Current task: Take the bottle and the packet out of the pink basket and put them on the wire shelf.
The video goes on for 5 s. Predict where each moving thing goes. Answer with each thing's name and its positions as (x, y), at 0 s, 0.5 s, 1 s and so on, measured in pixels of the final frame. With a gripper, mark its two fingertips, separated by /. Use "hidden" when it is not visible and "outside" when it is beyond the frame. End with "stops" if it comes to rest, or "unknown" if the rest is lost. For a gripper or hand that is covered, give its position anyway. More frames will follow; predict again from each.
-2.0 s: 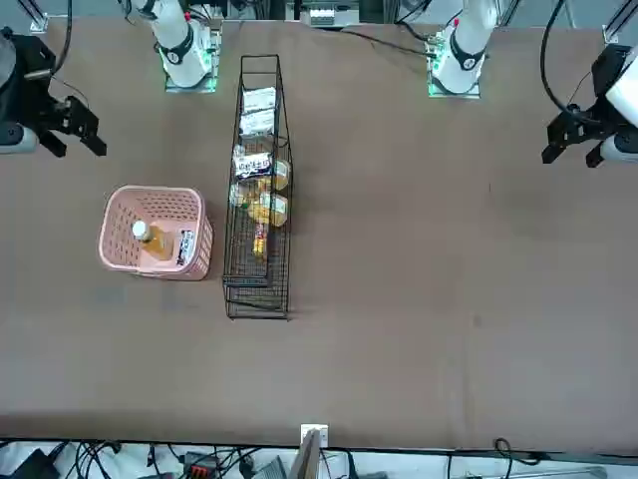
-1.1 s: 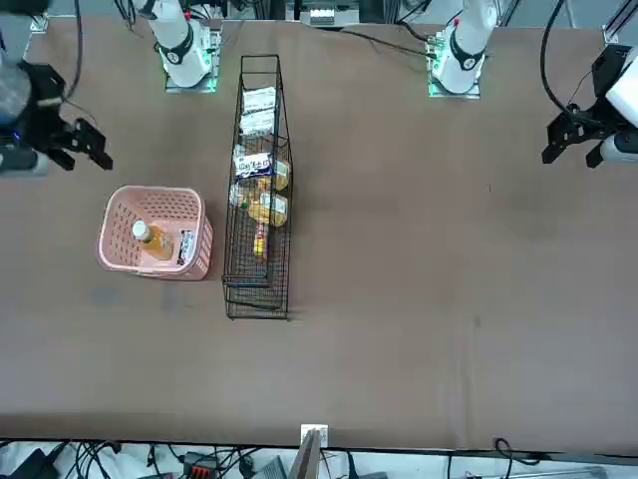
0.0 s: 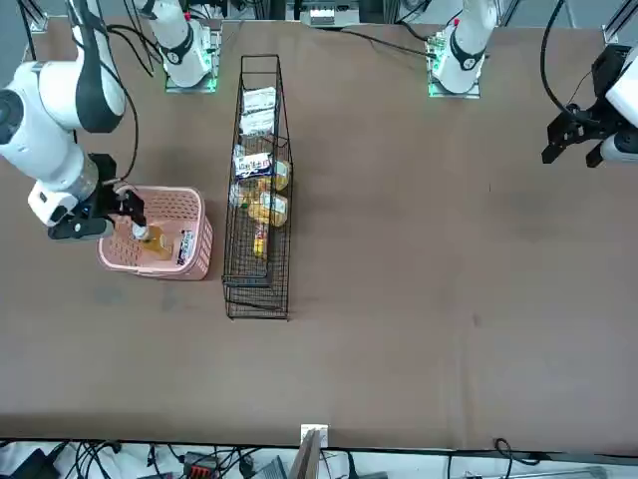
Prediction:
yellow drink bottle with white cap: (154, 241) (154, 241) (154, 241) (154, 241) (154, 241) (154, 241) (154, 241) (154, 241) (149, 244) (140, 242) (145, 238)
left gripper: (144, 225)/(114, 229) (151, 231)/(123, 235) (155, 234)/(129, 237) (157, 234)/(132, 238) (157, 234)/(132, 239) (158, 235)/(133, 240) (158, 236)/(134, 241) (156, 237)/(138, 242) (151, 238)/(134, 242) (140, 232)/(124, 237) (145, 225)/(126, 236)

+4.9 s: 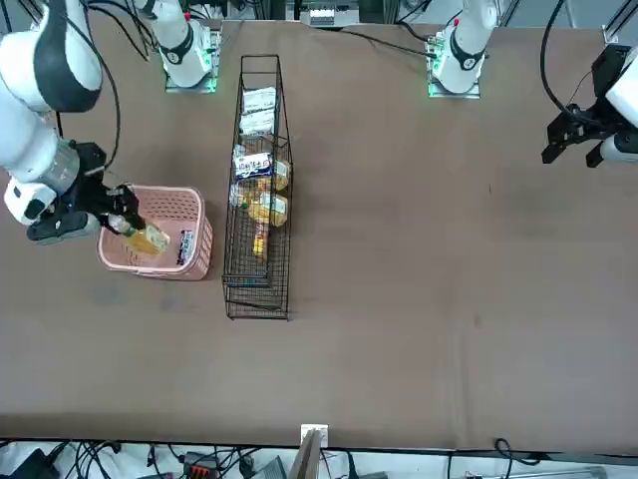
yellow drink bottle with white cap: (142, 237) (155, 242) (179, 244) (207, 239) (235, 235) (251, 232) (253, 237) (254, 241) stops
left gripper: (142, 226)/(124, 235) (154, 225)/(134, 239) (173, 229)/(157, 245) (199, 223)/(184, 241) (226, 221)/(212, 238) (244, 220)/(231, 237) (245, 226)/(234, 242) (247, 230)/(236, 246) stops

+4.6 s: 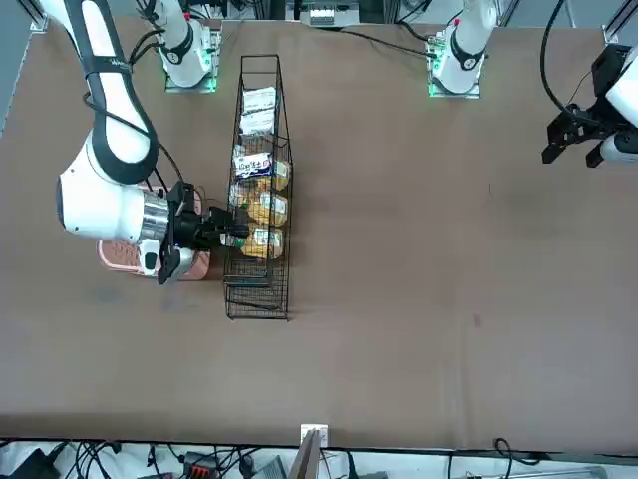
left gripper: (249, 228)/(239, 249) (247, 229)/(236, 251) (244, 231)/(234, 253) (230, 233)/(218, 256) (204, 237)/(190, 260) (170, 234)/(147, 249) (168, 233)/(143, 239) (182, 236)/(158, 239) (193, 235)/(170, 239) (194, 231)/(174, 235) (194, 231)/(176, 235)

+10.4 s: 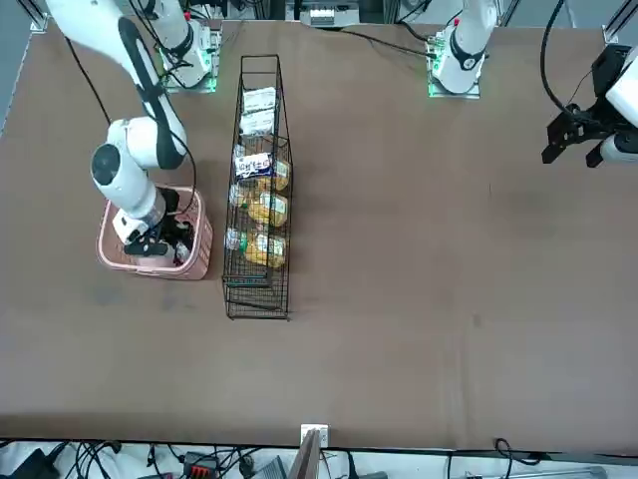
blue and white snack packet: (181, 249) (165, 233) (142, 207) (145, 175) (182, 157) (209, 159) (224, 180) (238, 192) (253, 204) (255, 210) (254, 212)
left gripper: (188, 242)/(179, 245) (175, 227)/(162, 230) (154, 199)/(138, 203) (158, 165)/(139, 181) (193, 147)/(174, 168) (215, 149)/(199, 175) (226, 168)/(215, 198) (238, 181)/(232, 210) (251, 194)/(246, 223) (254, 201)/(250, 231) (253, 204)/(250, 235)

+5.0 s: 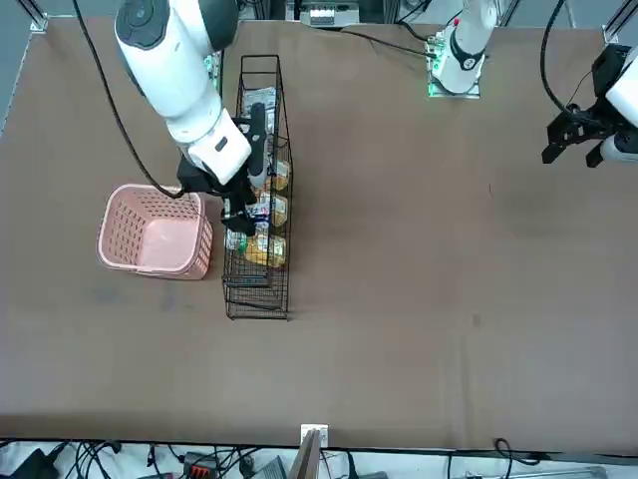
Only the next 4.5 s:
left gripper: (253, 204)/(250, 235) (251, 203)/(245, 242) (244, 191)/(237, 237) (204, 164)/(183, 210) (156, 147)/(121, 188) (102, 147)/(57, 176) (76, 142)/(29, 159) (83, 145)/(38, 155) (89, 148)/(46, 150) (94, 151)/(53, 147)

